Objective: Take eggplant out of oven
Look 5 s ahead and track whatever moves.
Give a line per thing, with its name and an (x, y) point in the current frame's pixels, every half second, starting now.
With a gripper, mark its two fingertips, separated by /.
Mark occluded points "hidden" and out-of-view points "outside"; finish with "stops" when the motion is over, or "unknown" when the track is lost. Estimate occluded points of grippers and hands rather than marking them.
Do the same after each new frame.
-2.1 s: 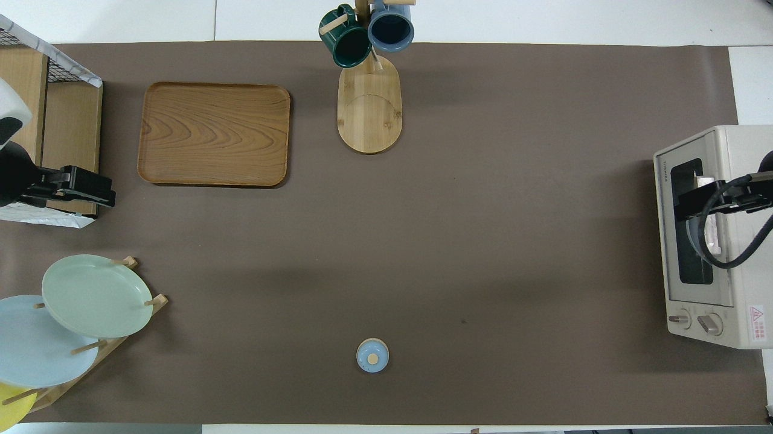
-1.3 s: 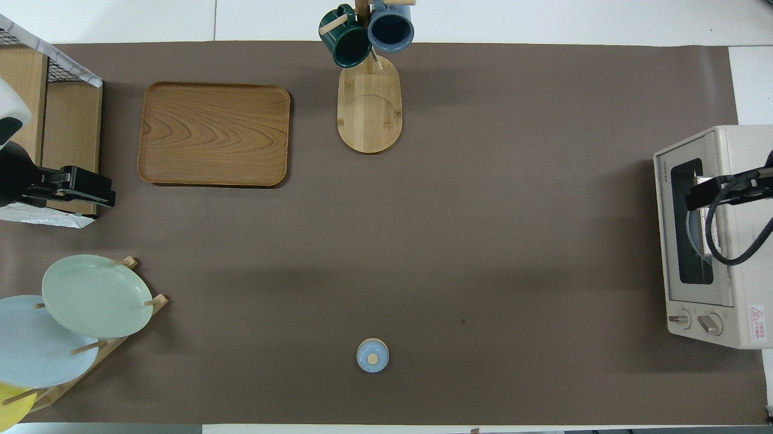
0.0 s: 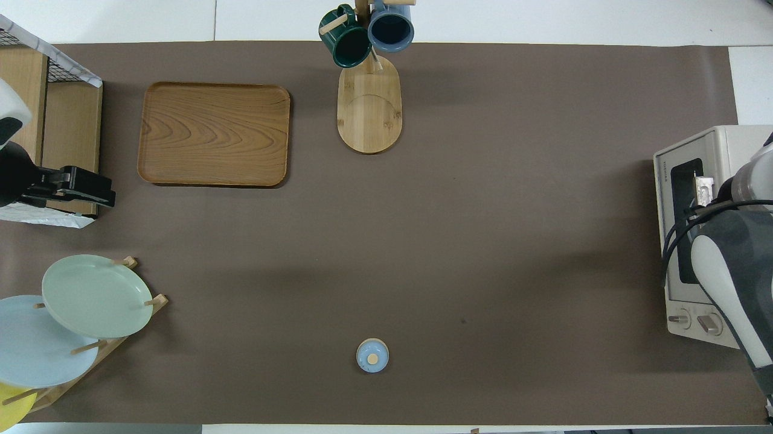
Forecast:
toaster oven door: (693, 219) (675, 220) (644, 223) (631, 225) stops
light blue plate: hidden hidden hidden hidden (715, 219) hidden hidden (685, 221) (642, 217) (565, 210) (439, 237)
robot's right gripper: (709, 215)/(708, 215) (662, 210)/(662, 210) (602, 213)/(602, 213) (579, 217)/(578, 217) (577, 217)/(577, 218) (610, 208)/(591, 210) (642, 232)/(623, 233) (648, 230)/(630, 234) (641, 232)/(640, 232) (524, 224)/(523, 224) (374, 242)/(373, 242)

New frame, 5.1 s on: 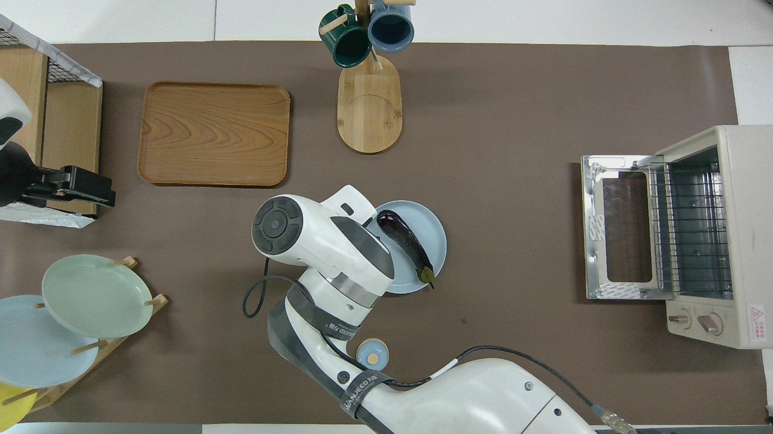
toaster oven door: (626, 227) (626, 227) (626, 227) (626, 227) (626, 227) (626, 227) (630, 226) (651, 222) (687, 219) (693, 219) (693, 219)
purple eggplant: (407, 246) (401, 248) (401, 248) (401, 248) (401, 248) (401, 248) (401, 248) (401, 248) (380, 235) (296, 194) (198, 152)
robot's left gripper: (107, 197)/(41, 198) (107, 197)/(41, 198) (116, 198)/(51, 198) (250, 200)/(190, 216) (370, 205)/(330, 233) (407, 212)/(376, 243) (412, 221)/(386, 253) (407, 232)/(387, 256) (400, 226)/(390, 238) (295, 172)/(280, 180) (203, 141)/(188, 145)
robot's right gripper: (359, 248)/(358, 248) (362, 226)/(345, 226) (512, 194)/(511, 194) (569, 220)/(568, 220) (581, 226)/(578, 227) (580, 225)/(577, 225) (580, 225)/(577, 225) (626, 217)/(623, 218) (701, 215)/(697, 216) (701, 226)/(683, 230) (701, 222)/(664, 226)

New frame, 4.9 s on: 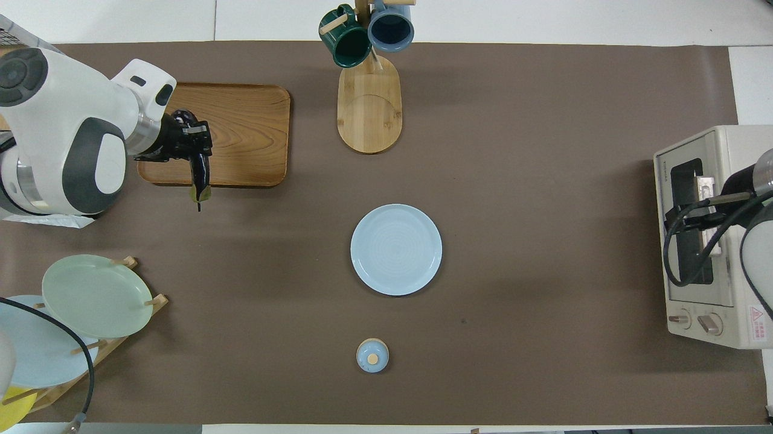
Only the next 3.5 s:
purple eggplant: (196, 156) (205, 143) (212, 141) stops
robot's left gripper: (206, 148)/(190, 153) (214, 135)/(199, 138) (219, 134)/(205, 137) (226, 126)/(185, 136) (172, 116)/(123, 129) (125, 172)/(63, 187) (137, 197)/(76, 210) (131, 190)/(68, 202)
robot's right gripper: (699, 224)/(671, 227) (723, 219)/(663, 225) (721, 216)/(662, 221) (728, 212)/(668, 218) (745, 214)/(683, 218) stops

